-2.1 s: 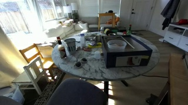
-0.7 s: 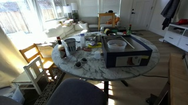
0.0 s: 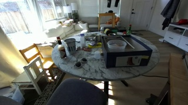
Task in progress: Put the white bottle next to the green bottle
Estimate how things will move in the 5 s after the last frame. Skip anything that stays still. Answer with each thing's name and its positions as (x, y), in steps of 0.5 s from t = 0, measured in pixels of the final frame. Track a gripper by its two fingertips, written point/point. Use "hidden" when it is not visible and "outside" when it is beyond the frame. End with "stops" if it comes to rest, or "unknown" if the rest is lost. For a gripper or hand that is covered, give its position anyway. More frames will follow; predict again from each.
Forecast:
white bottle with blue cap: (83, 41) (83, 41) (83, 41) (83, 41) (83, 41) (83, 41) (83, 41) (83, 41) (83, 40) (84, 35) (85, 25)
gripper: (116, 7)/(109, 8) (106, 15)/(101, 16) (105, 15)/(100, 16) (102, 17)/(99, 19) (94, 25)/(93, 27) (87, 30)/(86, 33) (84, 33)/(82, 36) (83, 35)/(81, 37) (82, 35)/(81, 37) (83, 30)/(82, 31) (84, 19)/(82, 19)

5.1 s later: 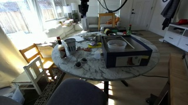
white bottle with blue cap: (85, 23) (89, 18) (94, 20) (106, 27) (114, 31) (115, 30) (120, 30) (121, 32) (121, 34) stops
gripper: (85, 17)/(82, 18) (89, 12)/(87, 13) (96, 13)/(92, 14) (108, 21)/(104, 22) (116, 25)/(112, 26) (117, 24)/(112, 24) (122, 25)/(118, 25) (124, 27)/(120, 27) (123, 29)/(119, 30) (123, 30)/(118, 30) (122, 26)/(114, 27)

